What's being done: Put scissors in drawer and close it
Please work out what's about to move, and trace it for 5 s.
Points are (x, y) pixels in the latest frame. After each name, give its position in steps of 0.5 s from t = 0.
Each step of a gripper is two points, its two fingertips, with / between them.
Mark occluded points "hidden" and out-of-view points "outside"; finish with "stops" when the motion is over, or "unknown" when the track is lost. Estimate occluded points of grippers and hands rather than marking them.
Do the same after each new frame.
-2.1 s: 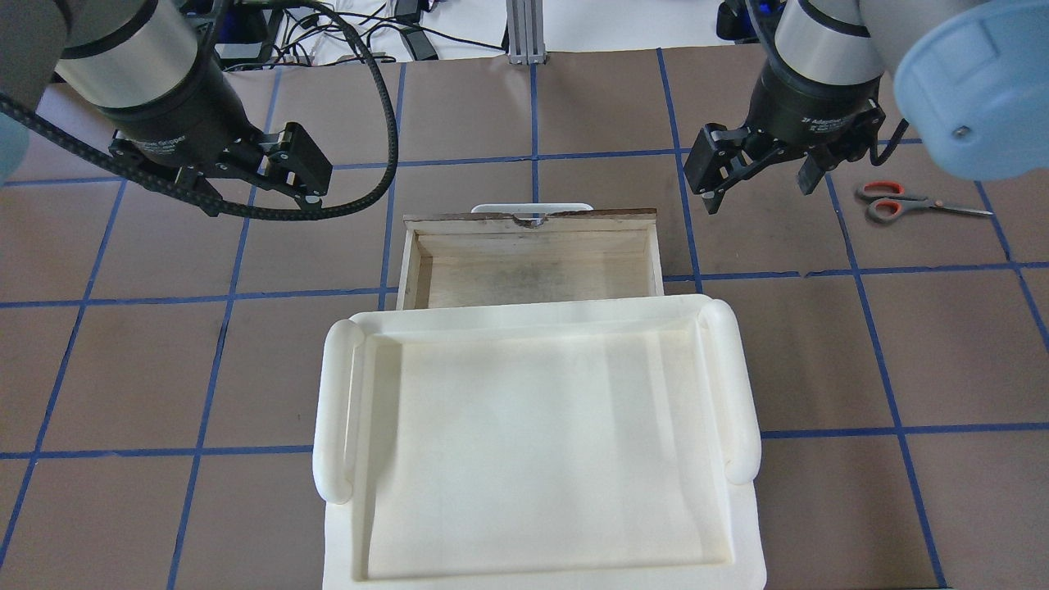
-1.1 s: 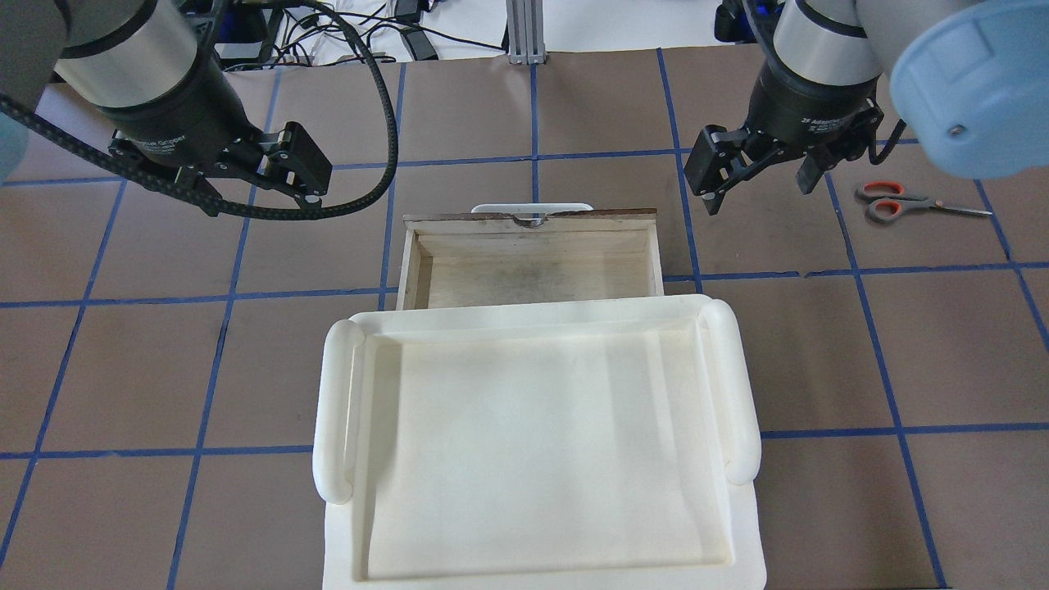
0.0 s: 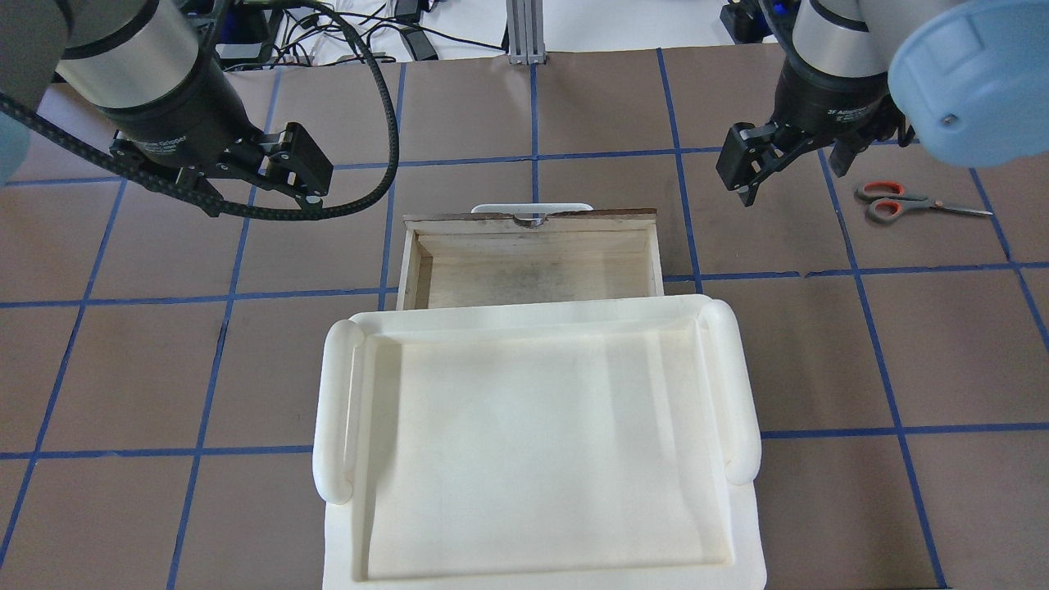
right gripper: (747, 205)/(838, 175) (810, 193)/(881, 163) (871, 182)/(923, 152) (905, 184)/(944, 162) (939, 187)/(965, 172) (957, 201)/(974, 181) (947, 212)/(958, 187) (936, 216)/(946, 188) (926, 218)/(936, 188) (924, 216)/(931, 190) (928, 201)/(931, 190)

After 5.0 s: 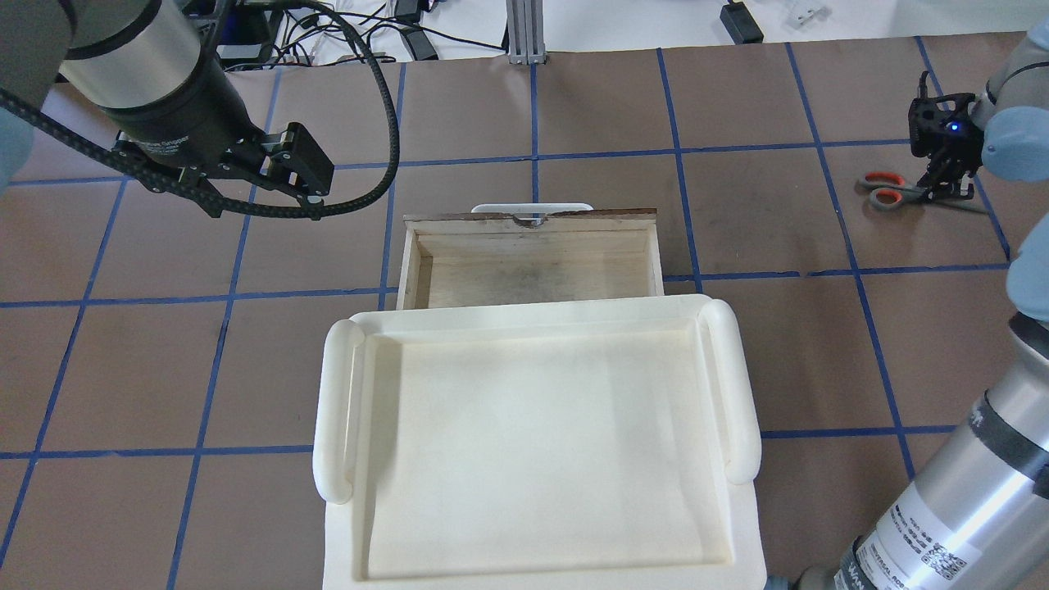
orange-handled scissors: (915, 193) (915, 194) (915, 195) (915, 196) (916, 198) (916, 195) (881, 159) (768, 144) (617, 169) (539, 247) (514, 289)
right gripper: (928, 200)/(931, 190) (926, 207)/(931, 189) (925, 213)/(931, 187) (924, 218)/(931, 190) (925, 214)/(930, 195) (929, 204)/(932, 195) (893, 167)/(895, 157) (786, 151)/(785, 141) (635, 176)/(634, 166) (554, 253)/(552, 243) (523, 296)/(523, 286)

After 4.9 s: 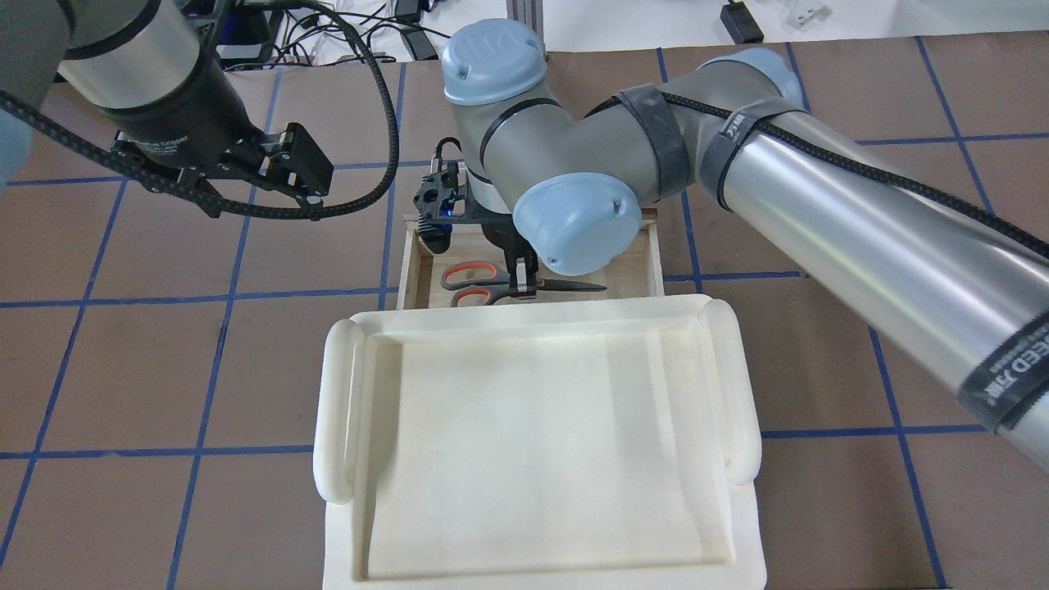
left gripper: (215, 216)/(315, 218) (215, 216)/(315, 218) (215, 216)/(315, 218) (221, 212)/(321, 213) (279, 187)/(371, 186) (338, 161)/(423, 159) (406, 142)/(481, 140) (461, 157)/(529, 155) (474, 181)/(540, 179) (473, 196)/(539, 193) (473, 203)/(539, 199)
right gripper: (523, 295)/(523, 285) (521, 307)/(523, 294) (512, 297)/(535, 270) (561, 234)/(627, 197) (617, 207)/(695, 183) (673, 180)/(762, 171) (719, 163)/(817, 161) (727, 176)/(825, 176) (731, 204)/(832, 201) (736, 215)/(838, 210) (739, 218)/(841, 213)

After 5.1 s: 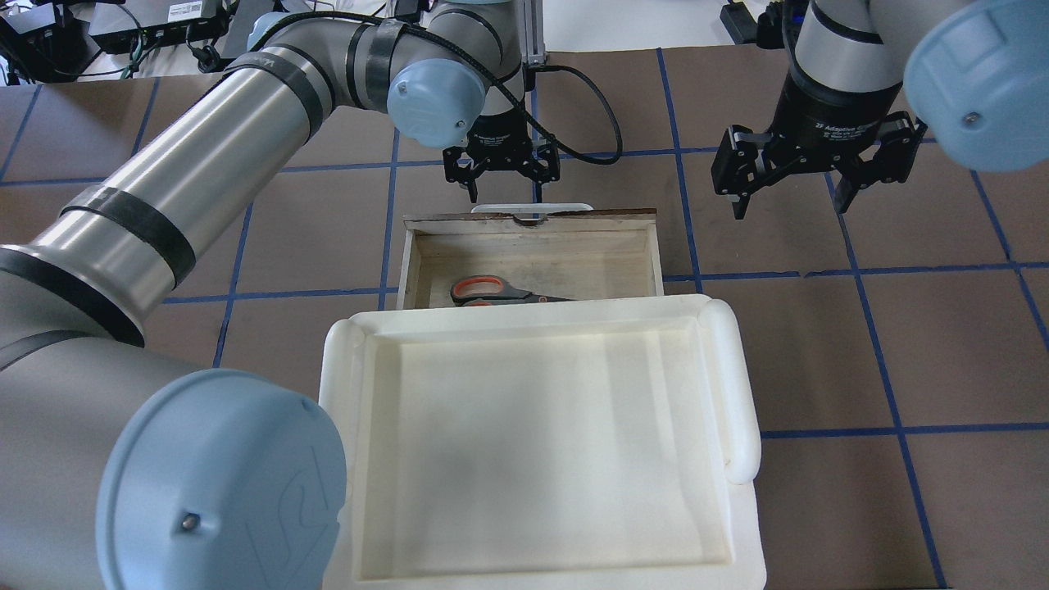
orange-handled scissors: (510, 298) (510, 298) (510, 298) (509, 300) (508, 308) (506, 316) (506, 320) (506, 320) (506, 320) (505, 323) hidden
wooden drawer with white handle: (531, 265) (531, 265) (531, 265) (531, 267) (529, 273) (528, 280) (528, 284) (528, 284) (528, 284) (526, 287) (525, 292)
left gripper: (474, 203)/(539, 200) (476, 205)/(541, 202) (480, 205)/(544, 202) (476, 208)/(542, 204) (473, 213)/(539, 209) (468, 220)/(537, 217) (465, 227)/(535, 224) (465, 231)/(536, 227) (465, 235)/(536, 231) (462, 244)/(534, 240) (459, 250)/(532, 247)

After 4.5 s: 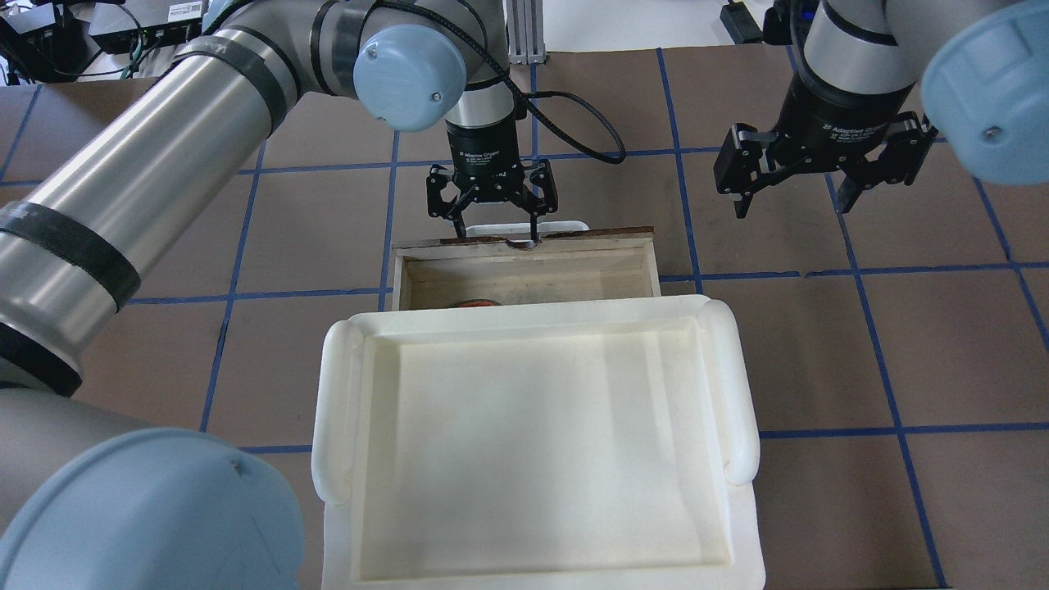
wooden drawer with white handle: (526, 287) (525, 293) (523, 299) (520, 307) (520, 311) (521, 313) (521, 313) (521, 313) (521, 313) (522, 316) (524, 323)
left gripper: (462, 244)/(534, 241) (458, 251)/(531, 248) (455, 258)/(528, 254) (450, 267)/(525, 265) (446, 271)/(522, 270) (447, 256)/(522, 252) (445, 225)/(515, 219) (446, 227)/(516, 221) (449, 245)/(519, 239) (451, 257)/(522, 252) (452, 264)/(524, 259)

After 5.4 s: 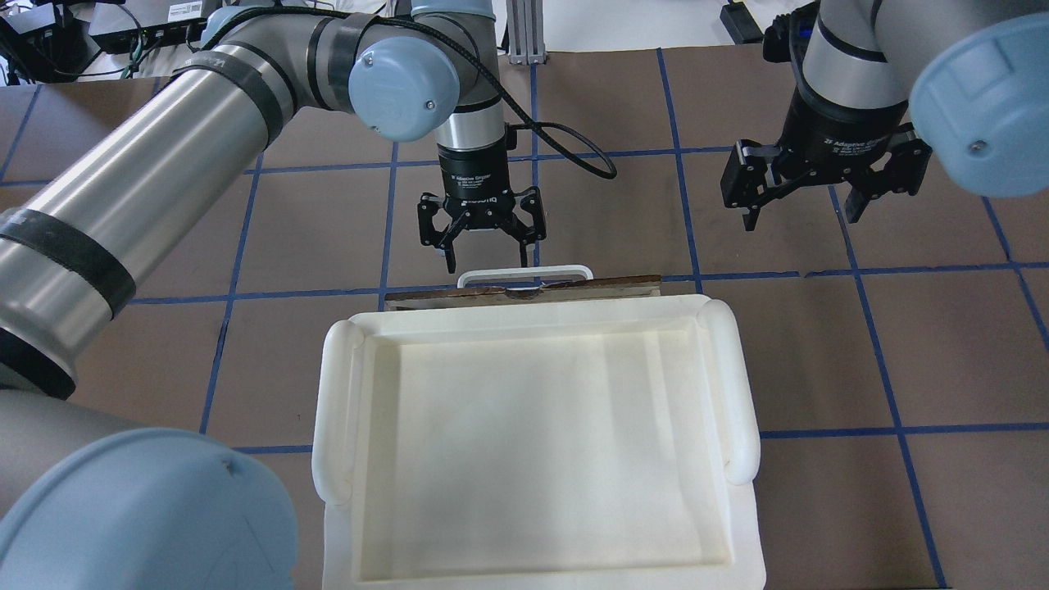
left gripper: (451, 272)/(524, 267) (447, 284)/(521, 279) (443, 294)/(518, 289) (439, 302)/(515, 299) (435, 309)/(513, 306) (430, 316)/(510, 313) (426, 322)/(507, 319) (424, 326)/(505, 322) (420, 312)/(503, 309) (393, 257)/(477, 252) (338, 191)/(428, 183)

